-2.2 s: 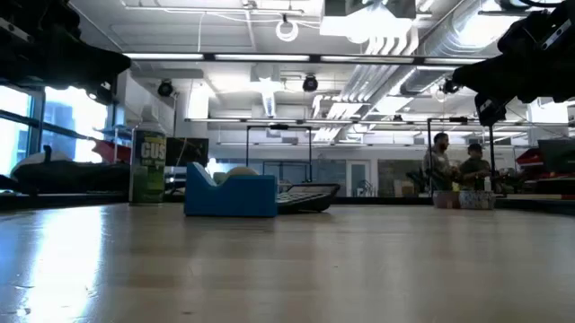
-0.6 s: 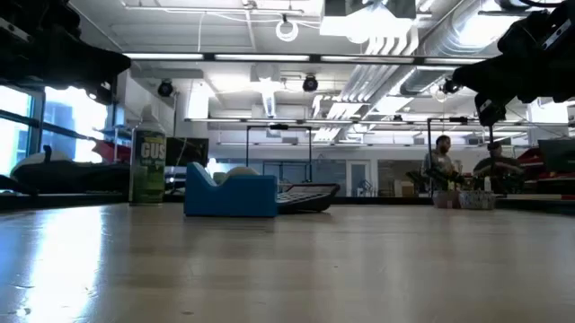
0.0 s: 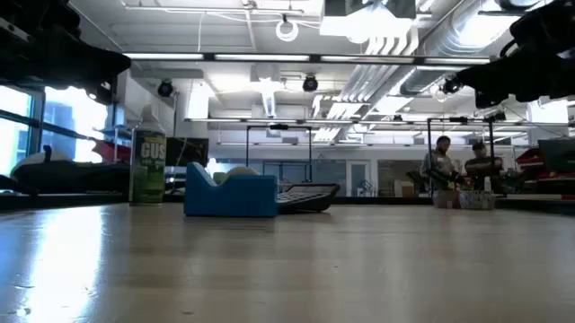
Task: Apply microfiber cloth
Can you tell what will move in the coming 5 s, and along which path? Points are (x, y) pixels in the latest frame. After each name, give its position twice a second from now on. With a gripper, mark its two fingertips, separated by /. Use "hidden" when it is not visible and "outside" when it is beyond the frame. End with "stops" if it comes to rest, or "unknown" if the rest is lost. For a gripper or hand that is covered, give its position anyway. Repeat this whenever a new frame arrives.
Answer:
left gripper: (131, 62)/(128, 59) (131, 62)/(128, 59) (131, 62)/(128, 59) (131, 62)/(128, 59) (131, 62)/(128, 59) (131, 62)/(128, 59) (133, 25)/(129, 22) outside outside outside outside
right gripper: (456, 78)/(459, 74) (455, 21)/(458, 16) outside (471, 0)/(476, 0) (402, 39)/(407, 35) (402, 87)/(396, 65) (504, 121)/(463, 128) outside outside outside outside

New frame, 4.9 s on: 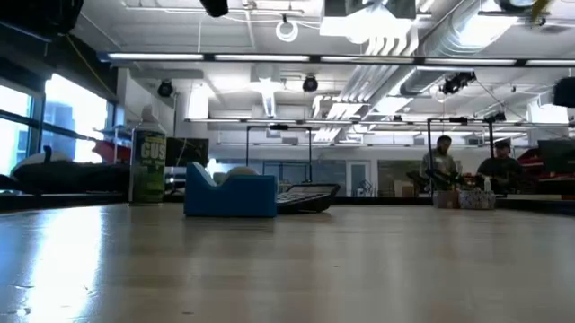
tablet in dark teal case: hidden hidden (537, 232) (537, 232) (536, 232) (529, 213) (521, 188) (519, 174) (519, 167) hidden hidden
left gripper: outside outside (295, 41)/(293, 34) (396, 109)/(393, 104) (407, 170)/(404, 166) (410, 197)/(406, 194) (416, 218)/(411, 214) (417, 222)/(412, 219) (417, 223)/(412, 220) outside outside

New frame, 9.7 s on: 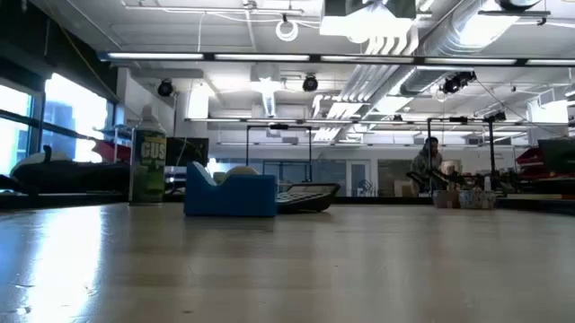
tablet in dark teal case: hidden hidden hidden hidden (220, 7) (181, 16) (164, 12) (181, 5) (197, 6) (197, 11) (189, 7)
right gripper: outside outside outside outside (341, 45)/(342, 30) (290, 77)/(278, 59) (243, 3)/(226, 0) outside outside outside outside

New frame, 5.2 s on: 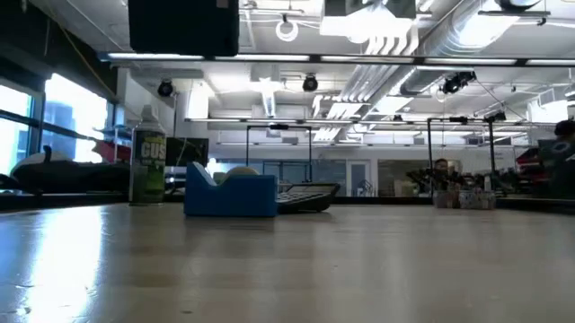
tablet in dark teal case: (183, 3) (183, 3) (195, 2) (208, 2) (208, 2) (211, 2) (261, 32) (310, 63) (319, 73) stops
left gripper: outside outside outside outside outside outside outside (164, 44)/(135, 43) (169, 81)/(130, 78) (175, 97)/(131, 95) (179, 110)/(133, 110)
right gripper: outside outside outside outside outside outside outside (293, 24)/(289, 17) (293, 31)/(289, 24) (293, 33)/(289, 26) (294, 36)/(291, 29)

